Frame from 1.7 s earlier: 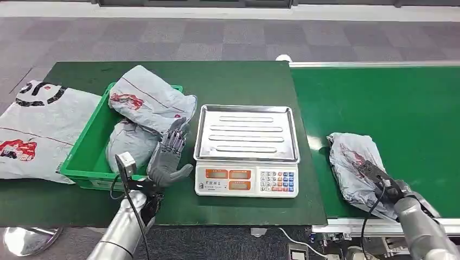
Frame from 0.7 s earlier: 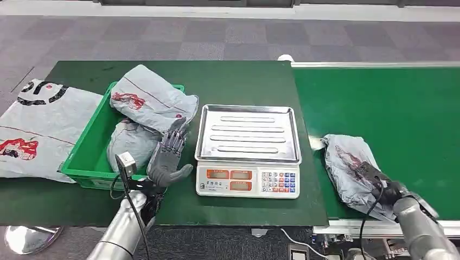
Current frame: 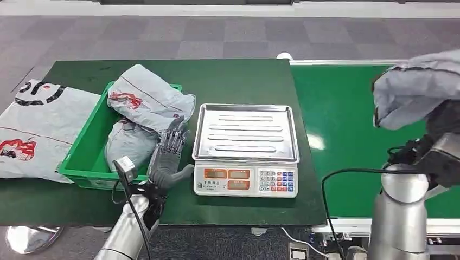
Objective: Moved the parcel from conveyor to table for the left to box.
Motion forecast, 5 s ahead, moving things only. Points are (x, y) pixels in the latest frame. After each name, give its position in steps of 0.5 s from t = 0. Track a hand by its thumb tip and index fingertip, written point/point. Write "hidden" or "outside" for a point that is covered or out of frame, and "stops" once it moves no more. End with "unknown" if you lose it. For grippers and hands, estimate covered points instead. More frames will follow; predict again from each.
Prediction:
grey plastic parcel with red print: (427, 88) (428, 88) (430, 88) (335, 120) (240, 147) (236, 123) (232, 98) (244, 83) (254, 101) (261, 123) (259, 125)
right robot hand: (434, 110)/(446, 92) (437, 117)/(449, 97) (440, 124)/(452, 103) (355, 139)/(362, 119) (269, 150)/(271, 130) (271, 135)/(274, 111) (273, 119)/(277, 92) (286, 111)/(295, 83) (285, 121)/(296, 99) (282, 133)/(294, 116) (279, 135)/(294, 115)

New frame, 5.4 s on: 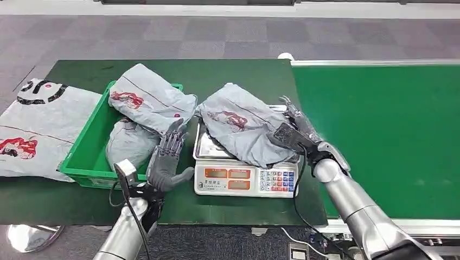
grey plastic parcel with red print: (247, 125) (247, 126) (247, 127) (247, 127) (247, 127) (247, 127) (248, 127) (248, 128) (251, 132) (263, 142) (262, 133)
left robot hand: (193, 169)/(183, 119) (193, 169)/(184, 119) (193, 169)/(184, 119) (193, 168)/(183, 118) (198, 141)/(176, 89) (250, 159)/(247, 108) (260, 173)/(266, 128) (257, 176)/(262, 136) (252, 175)/(259, 147) (254, 174)/(254, 149) (248, 158)/(248, 133)
right robot hand: (269, 136)/(283, 97) (268, 138)/(286, 96) (267, 139)/(289, 95) (344, 154)/(382, 141) (336, 156)/(379, 143) (328, 155)/(370, 142) (325, 155)/(366, 142) (324, 155)/(365, 143) stops

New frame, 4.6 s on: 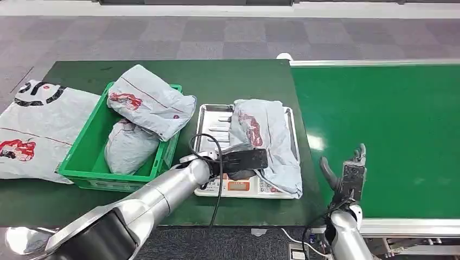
grey plastic parcel with red print: (265, 145) (262, 130) (258, 115) (254, 101) (192, 92) (135, 100) (107, 117) (87, 130) (85, 131) (84, 135) (83, 139)
left robot hand: (254, 173)/(253, 149) (246, 154)/(247, 129) (238, 136)/(242, 108) (230, 117)/(236, 88) (172, 111)/(170, 83) (125, 117)/(114, 97) (103, 135)/(88, 123) (88, 149)/(63, 140) (94, 143)/(35, 125) (118, 131)/(74, 114) (141, 119)/(114, 103)
right robot hand: (323, 158)/(362, 144) (324, 158)/(363, 144) (325, 157)/(365, 144) (326, 157)/(366, 144) (324, 162)/(365, 148) (325, 166)/(366, 152) (328, 168)/(368, 153) (330, 169)/(370, 154) (331, 168)/(372, 153) (331, 162)/(372, 148) (331, 157)/(372, 143)

